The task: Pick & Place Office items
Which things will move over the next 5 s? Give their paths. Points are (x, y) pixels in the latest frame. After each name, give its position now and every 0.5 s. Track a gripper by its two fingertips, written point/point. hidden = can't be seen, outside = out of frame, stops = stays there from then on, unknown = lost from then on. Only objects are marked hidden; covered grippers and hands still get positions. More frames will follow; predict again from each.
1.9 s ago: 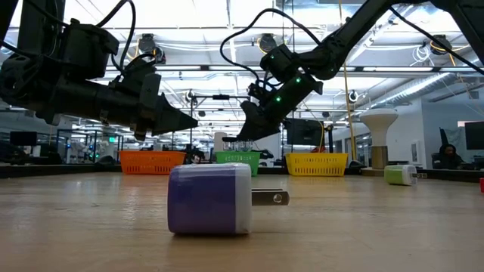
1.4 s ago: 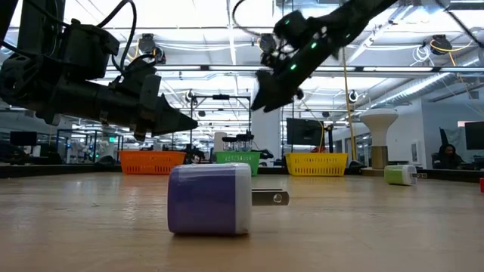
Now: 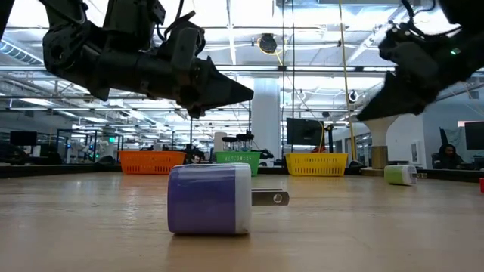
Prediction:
purple and white USB charger: (213, 199) (213, 199) (213, 199) (213, 199) (213, 199) (215, 199) (216, 199) (237, 189) (268, 147) (270, 138) (265, 137)
robot's left gripper: (253, 94)/(253, 93) (253, 101)/(253, 100) (248, 123)/(248, 122) (212, 96)/(214, 69) (210, 150)/(223, 125) (194, 181)/(199, 178) (202, 196)/(206, 202) (215, 185)/(219, 193) (268, 157)/(274, 152) (268, 138)/(272, 137) (259, 136)/(265, 139)
robot's right gripper: (357, 114)/(357, 115) (381, 134)/(382, 134) (362, 101)/(362, 101) (372, 109)/(372, 109) (384, 117)/(384, 117) (405, 119)/(405, 119) (409, 117)/(409, 117) (391, 104)/(391, 104) (355, 99)/(355, 99) (298, 130)/(298, 136) (277, 115)/(289, 141)

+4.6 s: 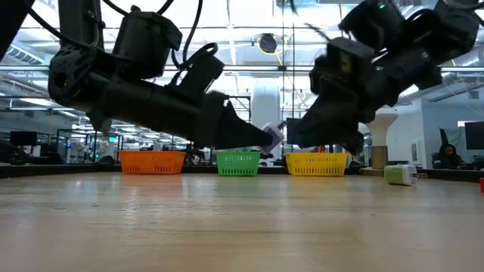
purple and white USB charger: (269, 138) (264, 137) (262, 136) (268, 134) (300, 131) (305, 126) (309, 149) (308, 156) hidden hidden hidden
robot's left gripper: (266, 138)/(271, 139) (259, 135)/(264, 139) (256, 134)/(262, 138) (250, 135)/(263, 141) (248, 137)/(257, 139) (252, 141)/(256, 142) stops
robot's right gripper: (298, 133)/(300, 144) (273, 112)/(285, 139) (249, 131)/(261, 152) (252, 133)/(259, 145) (294, 126)/(299, 129) (303, 121)/(306, 121) (305, 149)/(308, 148) (303, 154)/(307, 152) (304, 159)/(308, 157) stops

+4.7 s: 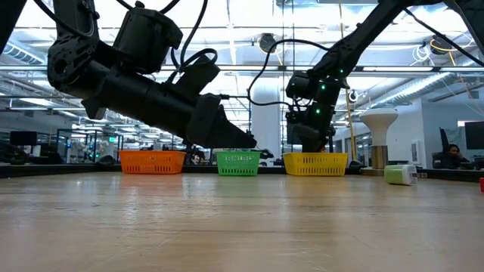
robot's left gripper: (252, 142)/(256, 143) (252, 142)/(256, 143) (252, 143)/(256, 143) (256, 133)/(259, 132) (239, 101)/(243, 97) (172, 120)/(177, 115) (106, 112)/(111, 107) outside outside outside outside
robot's right gripper: (304, 159)/(309, 157) (306, 158)/(311, 156) (310, 138)/(315, 136) (331, 124)/(331, 124) (324, 109)/(324, 109) (333, 95)/(333, 95) stops

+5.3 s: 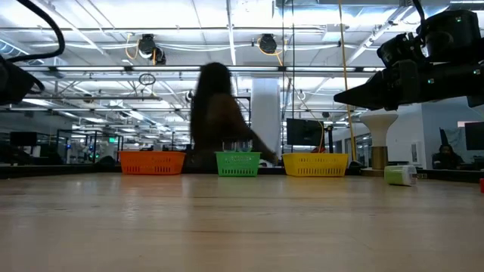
small blue box: hidden hidden hidden (67, 128) (132, 152) (162, 166) (158, 174) (154, 178) (152, 178) (150, 177) (147, 159)
robot's left gripper: outside outside outside (40, 145)/(45, 143) (157, 146)/(161, 143) (171, 177)/(175, 173) (150, 182)/(160, 174) (149, 154)/(170, 144) (140, 167)/(165, 161) (139, 181)/(157, 181) (132, 157)/(143, 157)

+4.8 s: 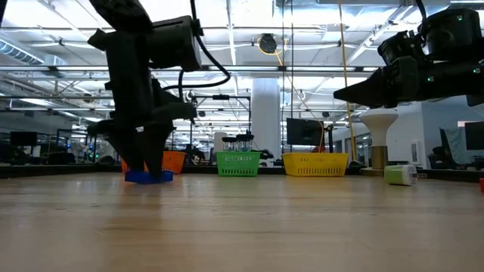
small blue box: (149, 177) (145, 133) (155, 140) (150, 149) hidden hidden hidden hidden hidden hidden hidden
robot's left gripper: (139, 178)/(151, 178) (139, 126)/(150, 124) (152, 145)/(161, 143) (148, 151)/(157, 149) (152, 157)/(161, 155) (151, 156)/(161, 154) (151, 156)/(163, 154) (149, 151)/(163, 150) (177, 116)/(180, 115) (186, 90)/(186, 89) (114, 37)/(114, 37)
robot's right gripper: (334, 91)/(334, 91) (334, 91)/(334, 91) (333, 87)/(333, 87) (333, 87)/(333, 87) (333, 87)/(333, 88) (333, 87)/(333, 88) (333, 87)/(333, 87) (333, 87)/(333, 88) (333, 87)/(333, 88) (333, 86)/(333, 86) (358, 72)/(356, 73)

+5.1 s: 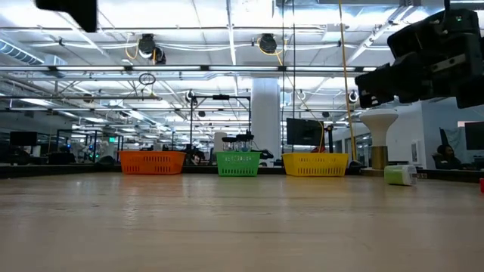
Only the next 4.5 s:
hourglass with pink ends: hidden hidden hidden hidden hidden hidden hidden (141, 78) (201, 108) (222, 119)
robot's left gripper: (94, 32)/(94, 31) outside outside outside outside outside outside (141, 78)/(156, 71) (197, 110)/(209, 104) (217, 122)/(227, 118)
robot's right gripper: (356, 74)/(356, 75) (353, 79)/(353, 79) (360, 68)/(360, 68) (360, 64)/(360, 64) (360, 64)/(360, 64) (360, 64)/(360, 64) (359, 56)/(359, 56) (333, 68)/(333, 68) (323, 84)/(323, 84) (323, 86)/(323, 86)

